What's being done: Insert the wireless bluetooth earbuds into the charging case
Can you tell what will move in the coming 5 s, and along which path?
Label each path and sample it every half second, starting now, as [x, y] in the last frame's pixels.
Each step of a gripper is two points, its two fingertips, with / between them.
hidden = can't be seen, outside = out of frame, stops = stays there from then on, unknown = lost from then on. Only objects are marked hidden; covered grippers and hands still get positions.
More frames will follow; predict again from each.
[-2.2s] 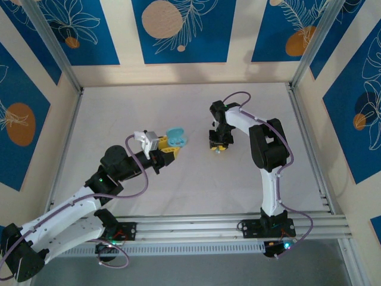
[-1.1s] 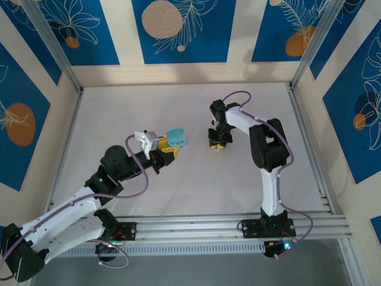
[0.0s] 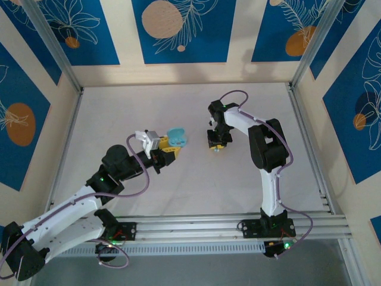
light blue earbud: [217, 150] [217, 151] [217, 152] [208, 138] [199, 135] [199, 135] [192, 141] [189, 142] stops
robot's right gripper: [213, 148]/[217, 148] [213, 149]/[217, 148] [214, 151]/[217, 150] [204, 133]/[206, 134] [196, 131]/[197, 133] [198, 129]/[199, 131] [189, 137]/[190, 137] [187, 138]/[188, 138] stops

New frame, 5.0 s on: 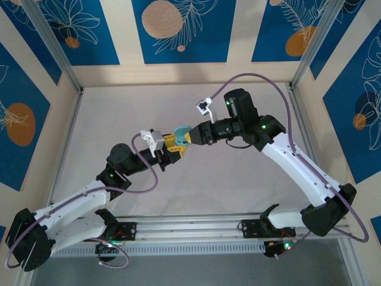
light blue earbud: hidden hidden hidden hidden [218, 132] [218, 132] [218, 132] [218, 132] [217, 132] [216, 131] [213, 138]
robot's right gripper: [185, 138]/[188, 136] [186, 138]/[190, 136] [186, 137]/[191, 135] [210, 123]/[216, 122] [222, 125]/[227, 129] [219, 129]/[224, 132] [217, 131]/[222, 134] [216, 130]/[220, 133] [215, 129]/[219, 131] [215, 129]/[218, 131] [212, 132]/[215, 132]

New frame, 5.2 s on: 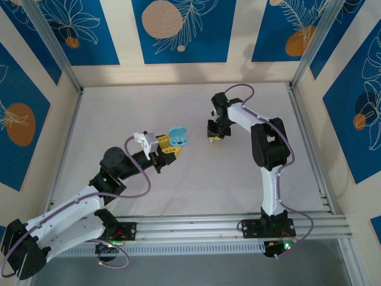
blue charging case: [177, 136] [179, 137] [183, 139] [185, 141] stops
light blue earbud: [180, 142] [182, 143] [186, 145] [188, 147] [188, 147] hidden hidden [187, 145] [188, 145] stops
light blue earbud: [211, 140] [215, 141] [209, 138] [198, 141] hidden hidden hidden [181, 144] stops
robot's left gripper: [176, 140]/[180, 146] [176, 139]/[180, 145] [182, 143]/[186, 148] [183, 143]/[187, 149] [183, 143]/[186, 149] [183, 142]/[186, 148] [183, 142]/[186, 148] [182, 141]/[186, 148] [182, 142]/[186, 148] [184, 141]/[188, 148] [185, 141]/[189, 147]
robot's right gripper: [211, 137]/[214, 138] [216, 137]/[219, 137] [210, 133]/[213, 133] [191, 138]/[195, 138] [184, 140]/[188, 140] [181, 141]/[184, 141] [180, 141]/[185, 141] [182, 139]/[189, 139] [210, 122]/[219, 124] [198, 115]/[207, 121] [185, 123]/[195, 128]

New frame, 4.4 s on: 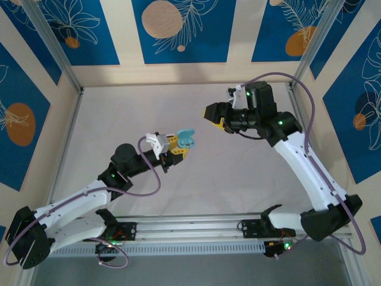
blue charging case: [186, 139] [186, 139] [187, 139] [187, 138] [186, 135] [187, 134] [196, 135] [197, 143] [198, 151] stops
robot's left gripper: [184, 141]/[187, 148] [185, 141]/[189, 148] [185, 140]/[188, 146] [184, 137]/[188, 143] [185, 135]/[188, 141] [183, 132]/[188, 141] [167, 134]/[180, 149] [150, 141]/[169, 151] [148, 142]/[169, 151] [143, 140]/[165, 148] [112, 142]/[135, 142]
robot's right gripper: [203, 116]/[211, 121] [185, 121]/[195, 126] [183, 129]/[193, 133] [189, 134]/[196, 140] [187, 133]/[189, 138] [186, 133]/[187, 137] [203, 134]/[205, 137] [202, 149]/[205, 153] [196, 147]/[202, 152] [219, 138]/[231, 145] [252, 142]/[266, 143]

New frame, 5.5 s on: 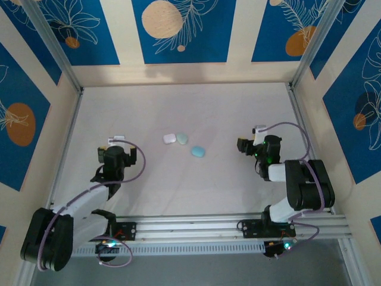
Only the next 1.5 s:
robot's left gripper: [107, 147]/[129, 147] [109, 141]/[130, 141] [109, 135]/[130, 135] [109, 136]/[130, 136]

